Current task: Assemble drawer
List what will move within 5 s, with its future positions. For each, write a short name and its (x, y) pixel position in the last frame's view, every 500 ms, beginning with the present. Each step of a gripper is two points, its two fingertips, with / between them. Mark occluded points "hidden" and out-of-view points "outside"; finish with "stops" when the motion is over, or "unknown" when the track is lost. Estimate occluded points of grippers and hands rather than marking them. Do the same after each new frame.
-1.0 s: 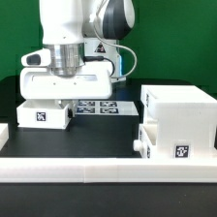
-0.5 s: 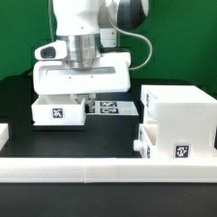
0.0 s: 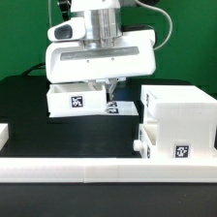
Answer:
white drawer with knob: (78, 99) (83, 104) (89, 109) (98, 113) (112, 117) (116, 119) (121, 122) (126, 123) (129, 123) (132, 123) (135, 123)
gripper: (101, 102)/(104, 102) (102, 103)/(104, 102) (103, 108)/(105, 108) (101, 110)/(102, 109) (100, 113)/(100, 113) (102, 116)/(102, 115) (110, 119)/(109, 118) (116, 120)/(116, 119) (116, 121)/(116, 120) (117, 121)/(116, 120) (123, 120)/(123, 120)

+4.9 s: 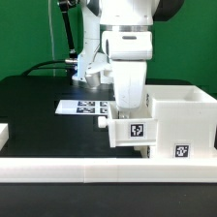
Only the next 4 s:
white drawer with knob: (135, 123) (136, 123) (136, 123) (136, 123) (136, 123) (141, 123) (148, 122) (159, 123) (171, 123)
gripper: (123, 120)/(123, 120) (123, 120)/(122, 120) (123, 116)/(120, 106) (112, 96)/(109, 86) (77, 103)/(76, 93) (85, 132)/(83, 117) (102, 130)/(100, 115) (113, 133)/(111, 117) (128, 134)/(123, 119)

